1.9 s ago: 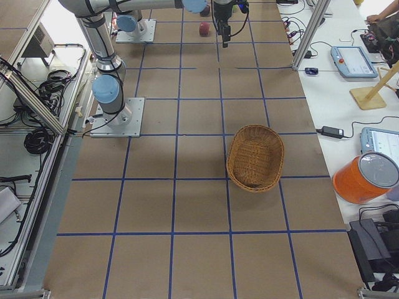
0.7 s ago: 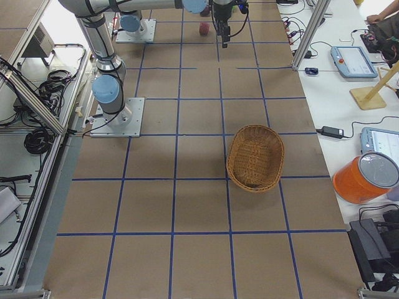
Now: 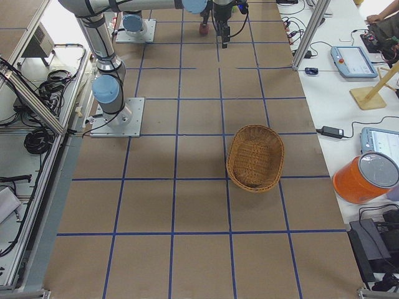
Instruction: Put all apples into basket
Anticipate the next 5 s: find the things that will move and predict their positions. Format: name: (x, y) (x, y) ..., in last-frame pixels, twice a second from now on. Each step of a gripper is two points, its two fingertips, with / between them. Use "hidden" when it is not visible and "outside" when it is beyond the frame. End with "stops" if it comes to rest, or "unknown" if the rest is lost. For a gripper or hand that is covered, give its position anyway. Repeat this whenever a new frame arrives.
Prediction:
red-yellow apple: (204, 29) (204, 29) (206, 34) (213, 47) (217, 59) (218, 65) (218, 65) (218, 65) (218, 65) (218, 65) (230, 79)
robot's left gripper: (205, 20)/(204, 28) (203, 26)/(202, 33) (207, 26)/(207, 32) (215, 39)/(216, 45) (215, 60)/(217, 66) (221, 51)/(224, 58) (223, 18)/(227, 24) outside/(219, 4) outside/(213, 3) (207, 5)/(206, 11) (203, 8)/(202, 14)
robot's right gripper: (220, 36)/(224, 48) (220, 37)/(225, 49) (220, 37)/(225, 49) (220, 37)/(225, 49) (220, 38)/(224, 49) (217, 41)/(221, 53) (220, 41)/(223, 53) (222, 47)/(225, 58) (220, 55)/(223, 65) (219, 62)/(221, 72) (227, 58)/(229, 67)

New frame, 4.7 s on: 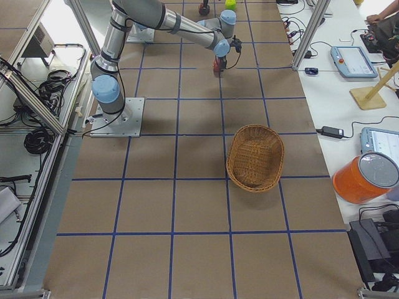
red-yellow apple: (218, 65) (235, 86) (250, 105) (252, 121) (254, 136) (258, 146) (268, 147) stops
dark red apple: (204, 10) (205, 10) (206, 11) (210, 28) (213, 44) (217, 57) (220, 62) stops
robot's left gripper: (205, 5)/(204, 12) (203, 8)/(202, 15) (206, 8)/(206, 14) (217, 16)/(219, 22) (218, 42)/(221, 47) (214, 57)/(217, 63) (217, 58)/(222, 63) (223, 43)/(229, 48) (227, 18)/(231, 23) (225, 1)/(228, 6) outside
robot's right gripper: (220, 63)/(221, 71) (233, 61)/(235, 71) (253, 104)/(257, 115) (257, 140)/(262, 152) (254, 138)/(257, 151) (259, 132)/(263, 147) (261, 112)/(265, 127) (254, 90)/(258, 104) (236, 61)/(241, 73) (224, 51)/(227, 62) (219, 58)/(222, 68)

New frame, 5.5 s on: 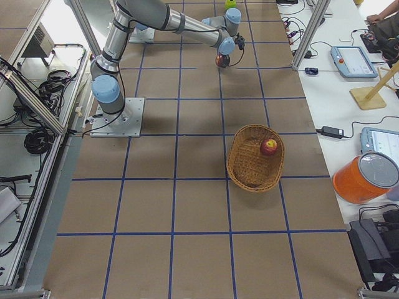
dark red apple: (223, 60) (239, 90) (255, 119) (266, 142) (258, 148) (251, 154) (249, 153) (246, 152) stops
green apple: (230, 5) (230, 4) (230, 4) (230, 5) (229, 14) (228, 23) (224, 38) (220, 52) (217, 61) stops
robot's left gripper: outside/(231, 1) (231, 1)/(229, 6) (230, 6)/(229, 12) (230, 2)/(229, 6) (228, 3)/(229, 7) (226, 27)/(229, 32) (217, 58)/(220, 64) (219, 53)/(222, 61) (222, 26)/(225, 34) (213, 0)/(214, 7) outside/(210, 2)
robot's right gripper: (221, 58)/(223, 67) (244, 59)/(245, 70) (261, 97)/(264, 109) (265, 144)/(271, 158) (261, 154)/(269, 171) (265, 138)/(273, 155) (264, 110)/(272, 125) (258, 83)/(264, 97) (245, 62)/(249, 75) (232, 47)/(233, 57) (221, 51)/(222, 61)

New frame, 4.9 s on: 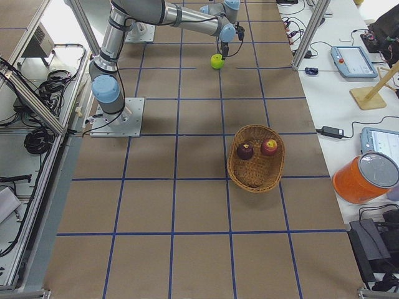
green apple: (217, 61) (219, 58) (223, 58) (242, 90) (258, 119) (259, 136) (260, 154) (260, 159) stops
robot's right gripper: (222, 50)/(223, 60) (216, 56)/(217, 66) (223, 51)/(224, 60) (246, 67)/(249, 79) (257, 119)/(264, 133) (260, 148)/(268, 162) (259, 145)/(268, 161) (251, 88)/(256, 103) (224, 40)/(227, 52) (222, 40)/(225, 52) (225, 45)/(229, 57)

